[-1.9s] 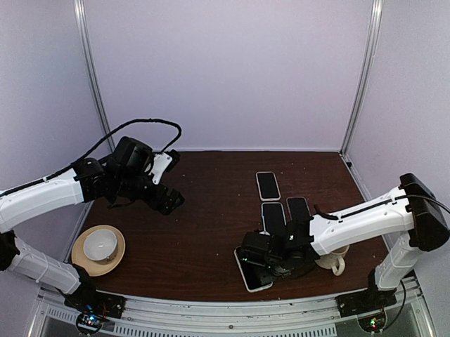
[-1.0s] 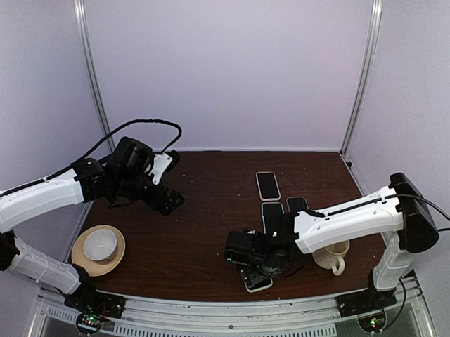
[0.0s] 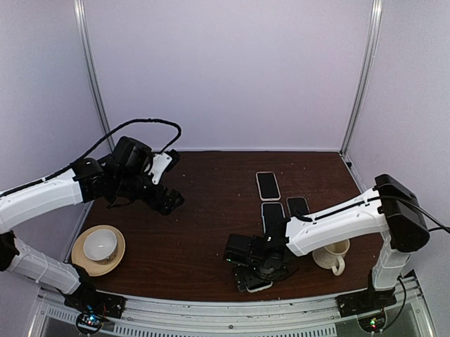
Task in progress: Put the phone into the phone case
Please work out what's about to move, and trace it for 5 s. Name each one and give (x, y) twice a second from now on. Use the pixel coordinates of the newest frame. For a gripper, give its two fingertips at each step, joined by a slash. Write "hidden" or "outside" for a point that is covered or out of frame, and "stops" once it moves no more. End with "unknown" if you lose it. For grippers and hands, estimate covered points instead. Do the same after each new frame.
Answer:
robot's left gripper: (161, 184)/(183, 201) (161, 185)/(183, 202) (161, 185)/(183, 202) (161, 186)/(183, 203) (162, 185)/(183, 203) (162, 185)/(183, 203) (162, 185)/(183, 203) (162, 185)/(183, 203) (162, 185)/(183, 203) (162, 185)/(183, 203) (177, 200)/(195, 212)
robot's right gripper: (241, 283)/(271, 273) (238, 282)/(268, 272) (240, 281)/(263, 273) (240, 281)/(265, 272) (251, 275)/(272, 266) (270, 278)/(270, 278) (254, 273)/(281, 261) (239, 271)/(269, 259) (238, 277)/(264, 268) (240, 277)/(262, 268) (242, 274)/(262, 263)

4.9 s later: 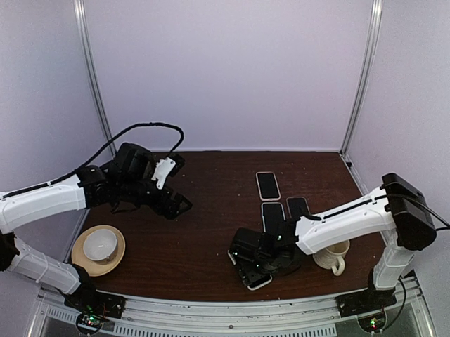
black smartphone: (250, 266) (249, 257) (248, 247) (247, 244) (245, 250) (235, 266) (234, 273) (234, 272) (235, 254) (234, 247) (229, 238)
white phone case: (250, 266) (249, 257) (247, 246) (247, 243) (244, 249) (235, 264) (234, 271) (234, 271) (235, 252) (234, 245) (229, 236)
robot's left gripper: (172, 193)/(191, 207) (206, 229)/(224, 236) (224, 227)/(237, 231) (234, 228)/(236, 229) (234, 238)/(236, 240) (227, 251)/(227, 255) (226, 257)/(225, 261) (225, 256)/(224, 260) (230, 240)/(228, 259) (231, 245)/(231, 248) (223, 231)/(222, 235)
robot's right gripper: (241, 275)/(262, 265) (242, 267)/(262, 256) (240, 257)/(259, 243) (241, 256)/(259, 241) (246, 260)/(269, 239) (248, 264)/(258, 238) (240, 264)/(243, 249) (238, 261)/(238, 258) (241, 245)/(242, 242) (240, 234)/(241, 230) (244, 253)/(248, 223)

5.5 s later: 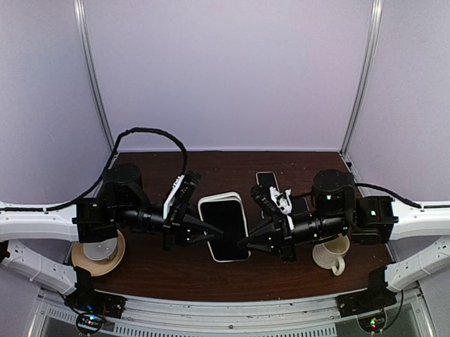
black smartphone: (224, 230) (228, 221) (230, 203) (225, 198) (223, 201) (223, 213) (227, 242) (227, 244) (229, 245) (232, 247) (233, 246)
white phone case: (224, 227) (228, 218) (230, 201) (225, 195) (223, 199) (223, 211) (227, 240) (227, 242) (229, 244) (232, 245) (233, 245)
robot's left gripper: (223, 230)/(222, 234) (227, 220)/(225, 237) (229, 227)/(229, 230) (225, 219)/(225, 223) (225, 213)/(224, 227) (220, 209)/(220, 213) (220, 244)/(219, 249) (221, 243)/(220, 248) (223, 228)/(222, 245) (223, 220)/(222, 228) (226, 226)/(226, 229)
robot's right gripper: (239, 243)/(239, 241) (242, 236)/(242, 235) (244, 224)/(244, 221) (243, 232)/(245, 217) (244, 224)/(244, 223) (245, 236)/(245, 230) (245, 236)/(246, 208) (231, 236)/(231, 227) (232, 233)/(232, 231) (236, 234)/(236, 232) (236, 235)/(237, 233)

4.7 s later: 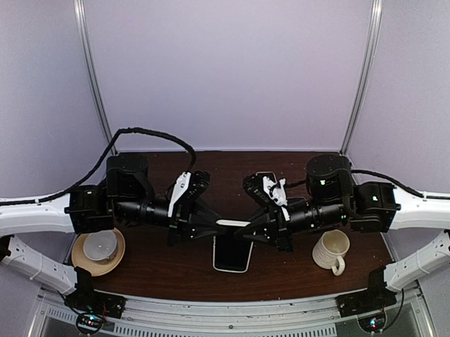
black smartphone: (233, 247) (232, 242) (231, 233) (232, 224) (233, 214) (234, 211) (235, 210) (242, 205) (257, 193) (283, 167) (288, 176)
white phone case: (233, 246) (232, 241) (231, 232) (232, 223) (233, 213) (234, 210) (235, 210) (242, 205) (257, 193) (283, 167) (288, 176)
robot's left gripper: (226, 221)/(225, 231) (225, 223)/(225, 227) (220, 209)/(221, 213) (217, 206)/(218, 209) (217, 202)/(217, 222) (225, 218)/(225, 222) (224, 217)/(224, 220) (222, 212)/(223, 221) (181, 191)/(204, 207) (168, 184)/(191, 197) (174, 184)/(197, 199)
robot's right gripper: (236, 234)/(236, 232) (235, 236)/(237, 226) (239, 251)/(243, 230) (235, 241)/(235, 239) (237, 227)/(237, 224) (239, 224)/(239, 221) (244, 225)/(246, 208) (244, 220)/(245, 219) (266, 197)/(267, 197) (291, 169)/(292, 169) (293, 179)/(294, 180)

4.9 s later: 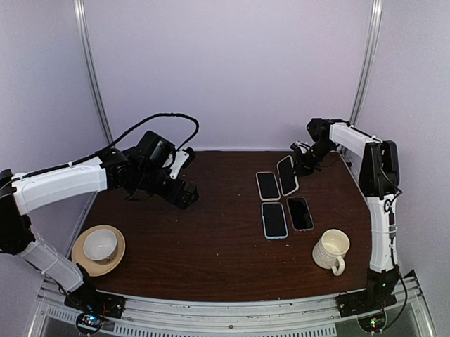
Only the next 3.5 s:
robot's left gripper: (174, 184)/(197, 198) (178, 183)/(200, 198) (180, 185)/(202, 199) (180, 185)/(202, 198) (175, 180)/(197, 194) (127, 172)/(152, 178) (100, 181)/(126, 185) (100, 182)/(126, 187)
robot's right gripper: (293, 177)/(294, 177) (294, 180)/(295, 181) (295, 182)/(297, 183) (295, 184)/(302, 186) (300, 163)/(320, 166) (324, 181)/(347, 184) (336, 193)/(359, 197) (337, 196)/(359, 200)

